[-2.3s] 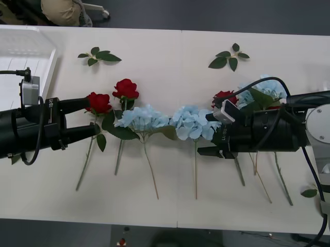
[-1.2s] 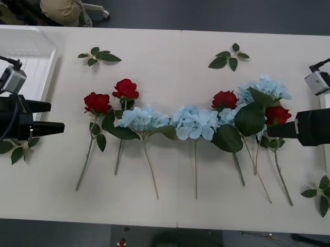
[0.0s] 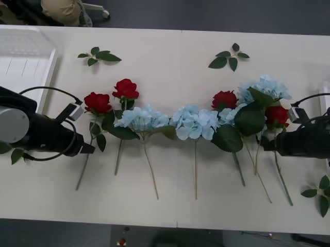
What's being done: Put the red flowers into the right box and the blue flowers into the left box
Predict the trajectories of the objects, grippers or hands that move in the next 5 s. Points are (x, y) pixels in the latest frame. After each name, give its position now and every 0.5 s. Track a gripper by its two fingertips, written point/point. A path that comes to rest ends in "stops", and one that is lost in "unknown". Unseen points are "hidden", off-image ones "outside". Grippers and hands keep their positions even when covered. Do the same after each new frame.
red rose: (96, 128) (96, 128) (96, 128) (95, 128) (94, 127) (89, 108) (105, 72) (161, 44) (211, 49) (223, 48) (216, 52)
red rose: (276, 139) (277, 139) (278, 139) (294, 126) (316, 109) hidden hidden hidden hidden hidden hidden
robot's left gripper: (93, 149)/(73, 139) (97, 156)/(78, 142) (97, 158)/(79, 143) (89, 149)/(84, 144) (84, 145)/(84, 144) (82, 122)/(82, 122) (83, 107)/(83, 107) (160, 74)/(160, 74) (207, 83)/(207, 83) (220, 81)/(220, 81) (212, 87)/(212, 87)
robot's right gripper: (266, 148)/(292, 150) (260, 147)/(282, 148) (272, 149)/(281, 149) (278, 150)/(279, 150) (327, 121)/(327, 121) outside outside outside outside (322, 107)/outside (276, 120)/(300, 106)

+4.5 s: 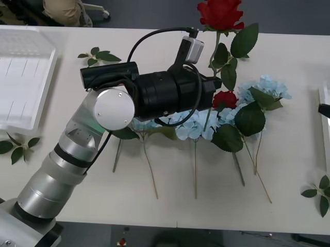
red rose: (223, 48) (216, 52) (212, 56) (212, 57) (213, 57) (213, 57) (210, 56) (211, 56) (260, 63) hidden hidden
robot's left gripper: (220, 81)/(220, 81) (212, 87)/(212, 87) (209, 93)/(209, 93) (209, 93)/(209, 93) (209, 93)/(209, 93) (209, 93)/(209, 93) (211, 94)/(208, 91) (219, 101)/(201, 85) (217, 98)/(200, 83) (143, 73)/(133, 73) (99, 81)/(79, 83)
robot's right gripper: (322, 107)/outside (276, 120)/(300, 106) (234, 131)/(249, 112) (200, 133)/(212, 115) (185, 138)/(198, 120) (188, 124)/(191, 121) (190, 122)/(190, 121) (191, 120)/(191, 120) (245, 123)/(245, 123) outside outside

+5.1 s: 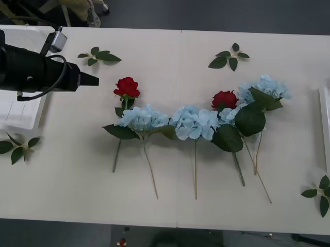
red rose: (125, 109) (125, 109) (125, 109) (125, 109) (125, 109) (125, 109) (122, 110) (127, 82) (135, 45) (174, 33) (210, 40)
blue hydrangea: (240, 134) (240, 134) (240, 134) (240, 134) (240, 134) (238, 135) (238, 135) (257, 129) (280, 121) (285, 118) (281, 122)
blue hydrangea: (264, 102) (264, 102) (264, 102) (264, 102) (264, 102) (262, 100) (260, 99) (280, 91) (305, 81) (311, 77) (307, 85)
robot's left gripper: (96, 82)/(75, 83) (102, 90)/(79, 88) (119, 95)/(96, 91) (128, 112)/(106, 104) (131, 115)/(110, 107) (135, 117)/(115, 110) (124, 113)/(123, 113) (121, 94)/(121, 94) (131, 35)/(131, 35) (176, 37)/(176, 37) (213, 42)/(213, 42)
robot's right gripper: outside outside outside (306, 120)/(329, 125) (266, 115)/(287, 119) (246, 111)/(266, 116) (257, 113)/(258, 113) (264, 106)/(265, 106) (309, 87)/(309, 87) (306, 91)/(306, 91) (302, 98)/(302, 98)

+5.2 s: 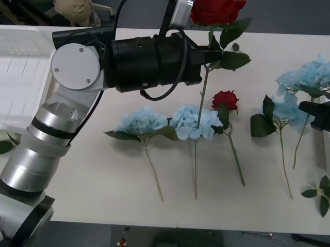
red rose: (218, 44) (223, 45) (232, 49) (237, 50) (236, 49) (236, 49) (236, 49) (236, 49) (236, 49) (246, 53) (295, 75)
blue hydrangea: (279, 125) (283, 128) (286, 127) stops
blue hydrangea: (307, 90) (304, 100) (303, 92) stops
robot's left gripper: (221, 51)/(220, 50) (225, 50)/(224, 49) (240, 57)/(240, 56) (242, 55)/(242, 54) (242, 54)/(242, 54) (242, 54)/(241, 54) (242, 55)/(241, 54) (242, 54)/(241, 54) (249, 63)/(234, 47) (254, 67)/(231, 44) (230, 60)/(210, 45)
robot's right gripper: (302, 104)/(302, 104) (300, 112)/(308, 113) (295, 116)/(314, 111) (291, 114)/(301, 105) (288, 129)/(287, 116) (229, 109)/(229, 96) (216, 107)/(215, 94) (204, 105)/(204, 105) (200, 103)/(200, 103) (214, 105)/(214, 105) (276, 129)/(276, 128)

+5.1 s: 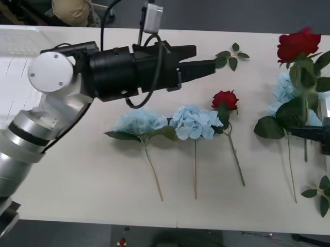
red rose: (304, 80) hidden hidden hidden hidden hidden (329, 103) stops
blue hydrangea: (144, 136) (144, 136) (144, 136) (144, 136) (143, 134) (141, 133) (135, 127) (120, 115) (106, 102) (53, 80) (1, 58)
robot's left gripper: (213, 64)/(197, 49) (159, 102)/(150, 84) (127, 125)/(115, 125) (146, 144)/(123, 144) (156, 144)/(131, 145) (151, 137)/(127, 134) (144, 136)/(132, 133) (139, 133)/(139, 133) (101, 105)/(100, 105) (3, 53)/(2, 53) outside
robot's right gripper: (292, 130)/(292, 130) outside outside outside outside outside (320, 109)/(329, 128) (301, 111)/(313, 128) (293, 118)/(305, 134) (298, 119)/(299, 119) (300, 120)/(300, 120)

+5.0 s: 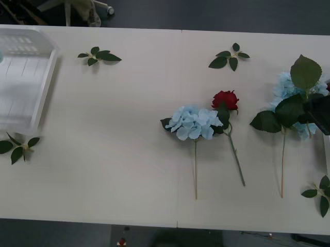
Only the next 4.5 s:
blue hydrangea: (1, 58) (2, 78) (3, 87) stops
blue hydrangea: (284, 123) (290, 110) (288, 112) (284, 121) stops
blue hydrangea: (303, 90) (305, 71) (302, 70) (299, 78) (299, 78) (299, 78) (299, 78) (299, 76) (303, 65) (307, 55)
robot's left gripper: outside outside (11, 66)/outside (66, 65)/(44, 58) (116, 101)/(99, 93) (136, 132)/(128, 113) (143, 140)/(140, 118) stops
robot's right gripper: (300, 120)/(300, 120) (306, 103)/(306, 103) (308, 99)/(313, 104) (303, 94)/(317, 109) (309, 74)/(322, 92) (311, 70)/(326, 87) (303, 80)/(316, 94) (285, 88)/(292, 95) (290, 92)/(290, 92) (298, 77)/(298, 77)

